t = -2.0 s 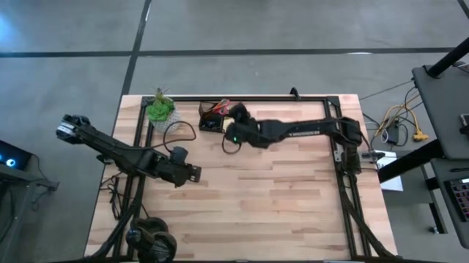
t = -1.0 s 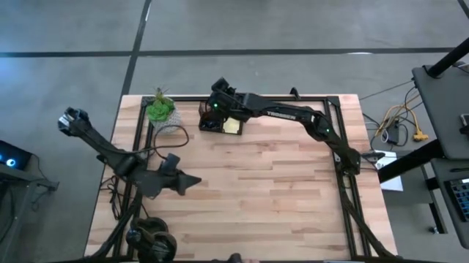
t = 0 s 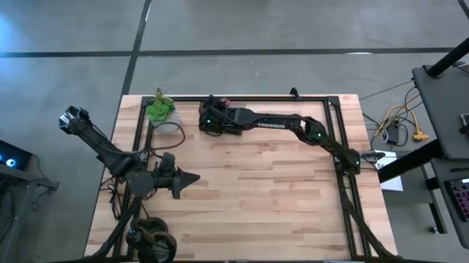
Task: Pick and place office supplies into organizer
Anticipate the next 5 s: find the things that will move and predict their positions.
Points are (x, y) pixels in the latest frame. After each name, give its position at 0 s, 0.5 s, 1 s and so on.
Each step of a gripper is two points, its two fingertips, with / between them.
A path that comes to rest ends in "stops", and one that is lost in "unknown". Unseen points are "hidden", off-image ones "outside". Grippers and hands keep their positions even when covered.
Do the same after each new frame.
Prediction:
robot's left gripper: (199, 177)/(199, 177) (200, 178)/(200, 178) (197, 180)/(197, 180) (192, 188)/(192, 188) (193, 173)/(193, 173) (200, 163)/(200, 163) (201, 175)/(201, 175) (189, 164)/(189, 164) (178, 154)/(178, 154) (181, 163)/(181, 163) (181, 163)/(181, 163)
robot's right gripper: (221, 105)/(220, 105) (220, 106)/(216, 103) (222, 93)/(221, 88) (227, 122)/(228, 115) (255, 147)/(256, 141) (261, 154)/(262, 148) (277, 166)/(276, 160) (294, 157)/(292, 151) (299, 152)/(297, 147) (305, 154)/(303, 148) (305, 144)/(304, 139)

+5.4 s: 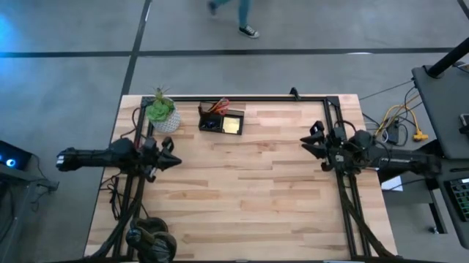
robot's right gripper: (302, 145)/(300, 140) (300, 147)/(299, 143) (300, 143)/(299, 139) (297, 144)/(296, 141) (297, 154)/(295, 151) (305, 158)/(303, 154) (312, 164)/(310, 160) (323, 180)/(320, 178) (321, 181)/(317, 178) (320, 181)/(317, 178) (315, 180)/(312, 178)

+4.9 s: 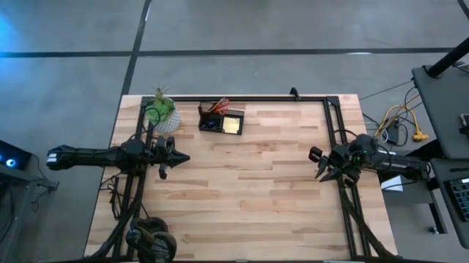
robot's right gripper: (320, 181)/(317, 179) (302, 172)/(301, 169) stops

